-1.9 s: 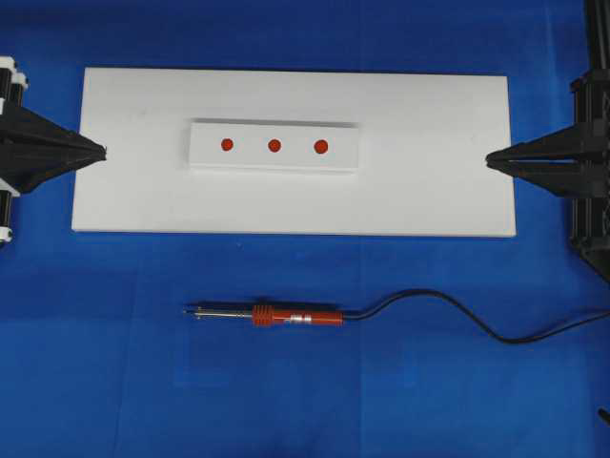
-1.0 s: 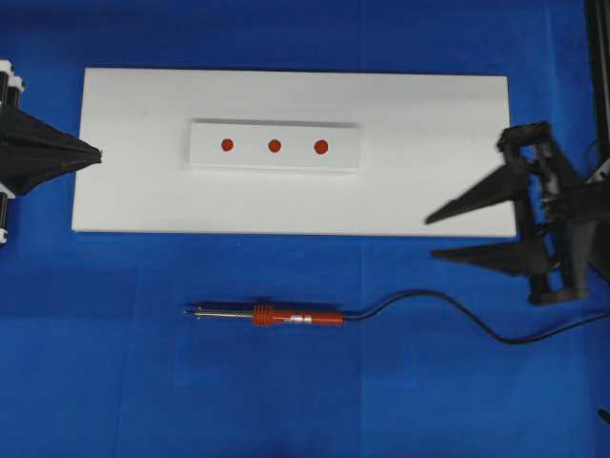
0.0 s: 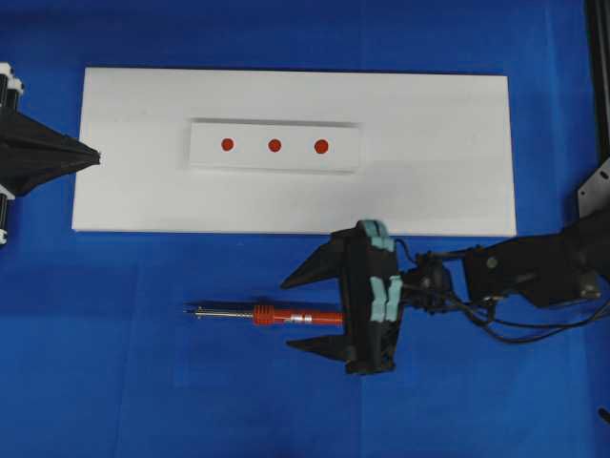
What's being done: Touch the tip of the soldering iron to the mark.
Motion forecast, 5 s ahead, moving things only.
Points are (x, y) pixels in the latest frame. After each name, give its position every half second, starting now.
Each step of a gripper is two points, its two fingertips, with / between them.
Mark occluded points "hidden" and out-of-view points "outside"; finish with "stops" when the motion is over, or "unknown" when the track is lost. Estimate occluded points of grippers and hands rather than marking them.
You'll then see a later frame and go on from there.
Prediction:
red-handled soldering iron: (270, 316) (270, 316) (270, 316) (267, 320) (273, 326) (276, 286) (277, 202) (282, 132) (297, 125) (304, 121) (307, 119)
robot's right gripper: (289, 349)/(288, 287) (278, 350)/(284, 296) (282, 330)/(284, 315) (281, 326)/(282, 319) (291, 338)/(291, 328) (294, 327)/(293, 317) (291, 206)/(291, 197) (296, 125)/(297, 117) (314, 136)/(314, 128) (319, 128)/(320, 119) (319, 128)/(320, 120)

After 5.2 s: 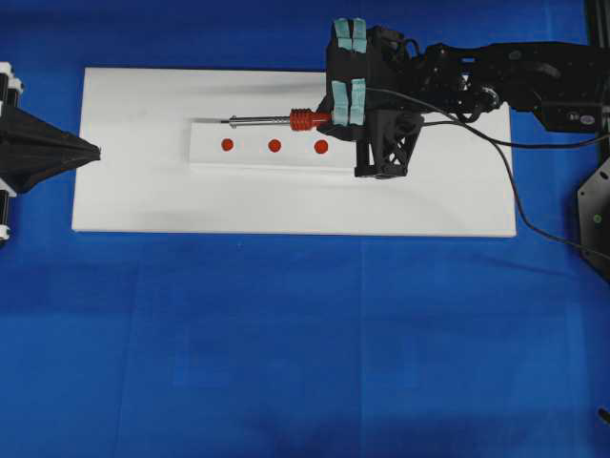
red-handled soldering iron: (307, 119) (307, 119) (309, 134) (308, 138) (307, 138) (307, 139) (307, 140) (308, 131) (310, 114) (335, 110) (368, 112)
robot's right gripper: (320, 128)/(321, 119) (320, 128)/(320, 120) (320, 143)/(321, 135) (320, 146)/(321, 138) (318, 146)/(319, 138) (318, 146)/(319, 138) (318, 147)/(319, 139) (319, 143)/(320, 135) (323, 119)/(324, 110) (344, 118)/(345, 110) (391, 119)/(392, 111)

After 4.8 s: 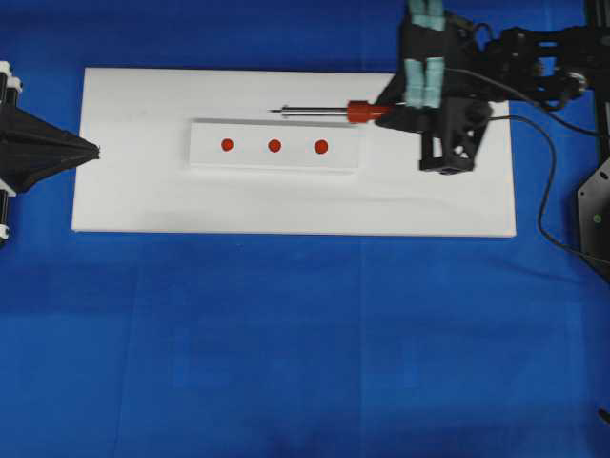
red-handled soldering iron: (365, 112) (371, 112) (376, 113) (370, 118) (358, 129) (351, 140) (353, 141) (354, 142) (354, 143) (355, 143) (352, 111)
robot's right gripper: (379, 121)/(380, 112) (389, 121)/(390, 113) (389, 122)/(390, 114) (388, 122)/(389, 114) (370, 134)/(371, 126) (363, 148)/(364, 141) (365, 150)/(366, 143) (366, 151)/(367, 143) (367, 152)/(368, 144) (366, 149)/(367, 142) (364, 109)/(365, 100)

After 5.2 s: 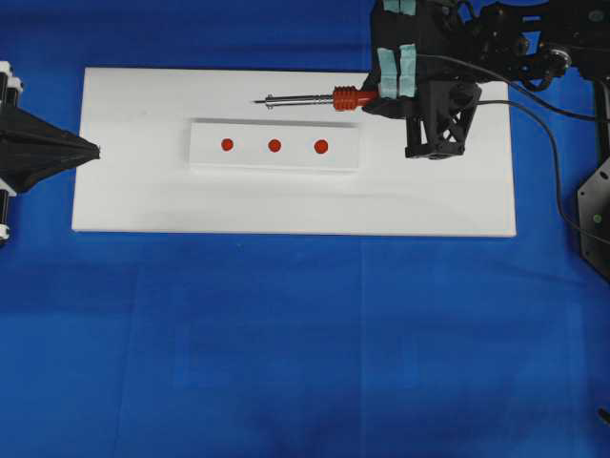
red-handled soldering iron: (351, 98) (352, 98) (403, 96) (429, 100) (432, 101) (431, 101) (417, 122) (410, 132) (404, 143) stops
robot's right gripper: (364, 107)/(365, 98) (365, 107)/(366, 98) (418, 107)/(419, 98) (448, 110)/(450, 101) (445, 111)/(447, 102) (445, 111)/(446, 102) (428, 133)/(429, 124) (415, 152)/(416, 144) stops

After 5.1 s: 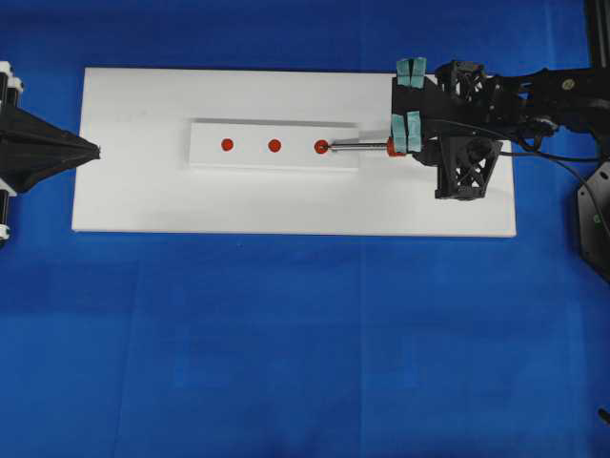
red-handled soldering iron: (401, 147) (401, 147) (415, 127) (428, 108) (429, 114) (428, 156) (424, 238) (403, 297) (352, 308) (284, 315) (281, 321)
robot's right gripper: (414, 156)/(415, 149) (414, 156)/(415, 148) (427, 134)/(428, 125) (441, 117)/(442, 108) (441, 117)/(443, 109) (441, 165)/(442, 156) (445, 257)/(446, 247) (434, 310)/(435, 300) (373, 313)/(374, 303) (305, 318)/(306, 308) (304, 318)/(305, 309)

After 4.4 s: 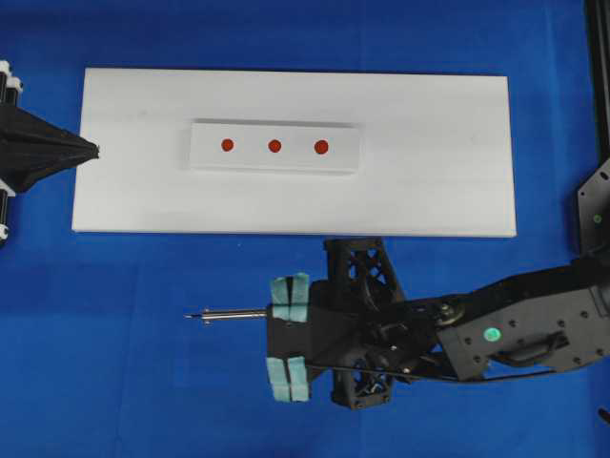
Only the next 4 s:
red-handled soldering iron: (284, 313) (282, 320) (280, 327) stops
robot's right gripper: (307, 318)/(308, 309) (306, 317)/(307, 308) (298, 331)/(299, 322) (292, 333)/(293, 325) (289, 344)/(291, 325) (293, 354)/(300, 296) (302, 344)/(311, 278) (279, 203)/(296, 142) (312, 151)/(333, 87)

